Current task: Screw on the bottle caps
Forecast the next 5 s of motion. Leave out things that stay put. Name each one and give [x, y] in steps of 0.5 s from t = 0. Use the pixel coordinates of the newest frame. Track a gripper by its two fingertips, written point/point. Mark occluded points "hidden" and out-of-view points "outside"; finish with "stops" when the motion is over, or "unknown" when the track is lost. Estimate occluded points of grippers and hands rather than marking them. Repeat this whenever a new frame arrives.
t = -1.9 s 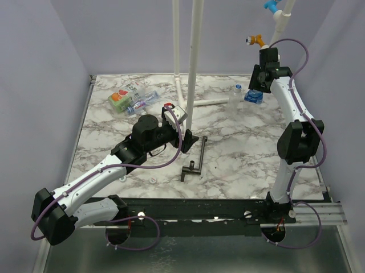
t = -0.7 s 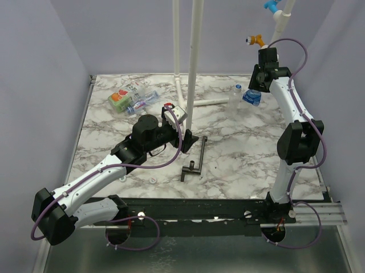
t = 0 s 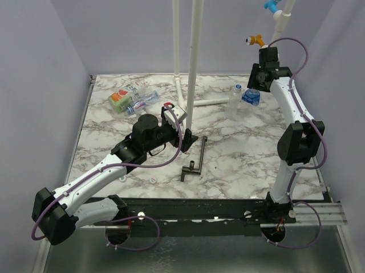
clear bottle with red logo: [143, 102] [143, 102] [143, 102] [143, 102] [143, 102] hidden [138, 94] [138, 94] [140, 100] [145, 125] [139, 138]
green fruit-label juice bottle: [127, 96] [127, 96] [127, 96] [126, 96] [126, 95] [122, 92] [122, 90] [122, 88] stops
robot's left gripper: [184, 121]/[198, 137] [184, 121]/[198, 137] [182, 121]/[198, 135] [139, 108]/[162, 106] [131, 109]/[141, 93] [142, 105]/[144, 88] [138, 108]/[138, 91] [136, 104]/[135, 92] [136, 105]/[136, 99] [138, 128]/[140, 123] [134, 142]/[144, 128]
robot's right gripper: [251, 87]/[261, 89] [251, 86]/[260, 88] [254, 79]/[273, 85] [251, 103]/[271, 111] [249, 111]/[268, 119] [249, 112]/[267, 120] [246, 113]/[265, 120] [245, 113]/[264, 120] [245, 113]/[263, 120] [244, 114]/[262, 121] [242, 113]/[259, 119]

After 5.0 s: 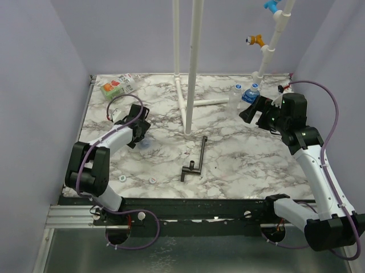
clear bottle with red logo: [139, 138] [138, 122] [137, 105] [138, 101] [139, 97] [139, 93] [156, 99] [173, 106] [190, 127] [192, 133] [193, 134]
white bottle cap with red mark: [153, 180] [153, 180] [153, 180] hidden hidden hidden hidden hidden hidden [210, 124] [208, 126]
robot's left gripper: [134, 141]/[144, 128] [139, 134]/[143, 132] [139, 118]/[144, 117] [137, 111]/[144, 113] [136, 103]/[142, 106] [137, 103]/[144, 106] [141, 104]/[148, 107] [166, 110]/[171, 114] [183, 133]/[186, 139] [184, 135]/[187, 140] [187, 136]/[190, 142]
robot's right gripper: [242, 113]/[259, 119] [233, 125]/[250, 130] [197, 167]/[215, 164] [155, 175]/[169, 168] [146, 177]/[154, 172] [148, 184]/[155, 178] [162, 177]/[166, 174] [196, 138]/[202, 137] [218, 124]/[222, 124] [211, 122]/[213, 121] [208, 123]/[210, 123]

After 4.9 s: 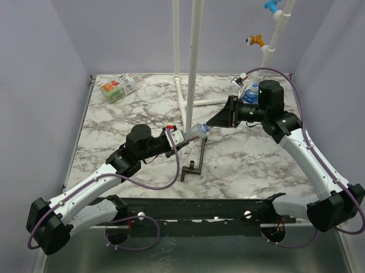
clear bottle with red logo: [193, 134] [194, 136] [195, 138] [197, 141] [197, 141] [197, 141] [197, 139] [199, 136] [206, 132] [200, 134] [197, 141]
white bottle cap with red mark: [208, 126] [209, 128] [211, 131] [213, 134] [214, 135] [213, 133] [212, 131] [213, 128] [218, 124] [212, 123] [210, 126]
robot's left gripper: [187, 136]/[189, 142] [189, 137]/[191, 143] [191, 140]/[193, 146] [193, 144]/[195, 150] [193, 144]/[195, 150] [195, 145]/[196, 150] [191, 139]/[194, 145] [189, 132]/[191, 137] [197, 132]/[200, 138] [195, 136]/[198, 141] [197, 144]/[199, 149]
robot's right gripper: [208, 123]/[209, 122] [208, 126]/[210, 125] [210, 129]/[212, 128] [212, 134]/[214, 132] [213, 135]/[215, 133] [212, 133]/[214, 132] [209, 128]/[212, 128] [209, 125]/[212, 127] [205, 108]/[217, 117] [210, 114]/[221, 111] [209, 129]/[213, 119]

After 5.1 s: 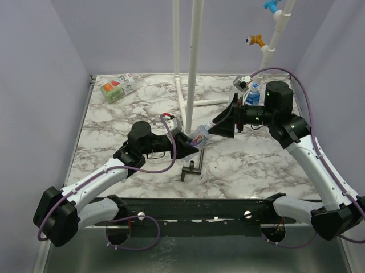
clear bottle with red logo: [196, 142] [197, 142] [198, 142] [198, 138] [198, 129] [194, 125] [193, 139] [193, 145] [194, 143] [195, 139] [196, 133]
white bottle cap with red mark: [209, 126] [209, 126] [210, 127] [210, 125] [209, 121] [206, 116] [207, 126] [207, 129] [208, 128] [208, 125] [208, 121]
robot's left gripper: [197, 144]/[199, 149] [198, 144]/[199, 150] [198, 144]/[200, 150] [196, 138]/[199, 143] [190, 131]/[193, 136] [189, 128]/[192, 133] [193, 143]/[195, 149] [195, 148]/[195, 153] [195, 147]/[196, 152] [197, 137]/[201, 142] [197, 132]/[201, 137]
robot's right gripper: [209, 130]/[213, 121] [209, 128]/[211, 122] [210, 127]/[211, 123] [208, 121]/[211, 120] [209, 119]/[212, 120] [209, 110]/[222, 115] [206, 132]/[212, 124] [206, 132]/[208, 124] [207, 129]/[208, 126] [209, 120]/[212, 120] [206, 117]/[221, 121]

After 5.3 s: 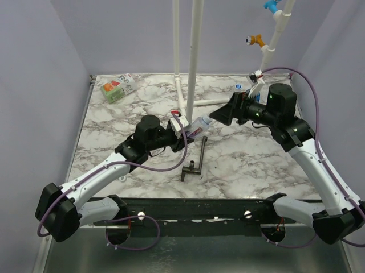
clear bottle with red logo: [196, 130] [194, 144] [195, 146] [196, 147] [202, 136] [202, 131] [202, 129] [203, 131] [208, 129] [210, 117] [211, 108]
white bottle cap with red mark: [208, 118] [209, 128] [210, 129] [211, 130] [213, 123] [213, 120] [212, 121] [212, 123] [217, 122] hidden hidden
robot's left gripper: [192, 134]/[195, 140] [196, 147]/[197, 152] [197, 149]/[197, 154] [198, 150]/[198, 154] [199, 137]/[203, 142] [194, 128]/[198, 133] [197, 133]/[200, 138] [198, 134]/[201, 140] [191, 128]/[205, 145] [171, 119]/[191, 131] [156, 118]/[177, 126]
robot's right gripper: [211, 114]/[223, 112] [208, 131]/[211, 124] [209, 130]/[210, 126] [210, 131]/[211, 128] [210, 120]/[213, 119] [210, 120]/[222, 122] [212, 119]/[222, 121] [211, 123]/[216, 124] [218, 121]/[223, 121] [221, 106]/[227, 106] [212, 98]/[218, 97]

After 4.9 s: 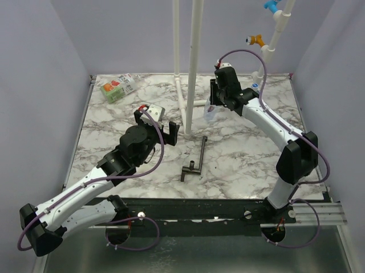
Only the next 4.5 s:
robot's left gripper: [157, 117]/[179, 125] [154, 118]/[176, 126] [153, 118]/[175, 126] [153, 119]/[175, 126] [154, 119]/[175, 126] [153, 119]/[175, 126] [141, 105]/[163, 102] [117, 86]/[132, 74] [114, 77]/[125, 64] [114, 78]/[125, 64]
robot's right gripper: [213, 98]/[219, 98] [211, 97]/[217, 96] [210, 98]/[217, 97] [209, 98]/[219, 96] [208, 99]/[218, 97] [206, 94]/[222, 91] [218, 96]/[238, 95] [229, 107]/[250, 108] [228, 113]/[248, 113] [225, 116]/[244, 115]

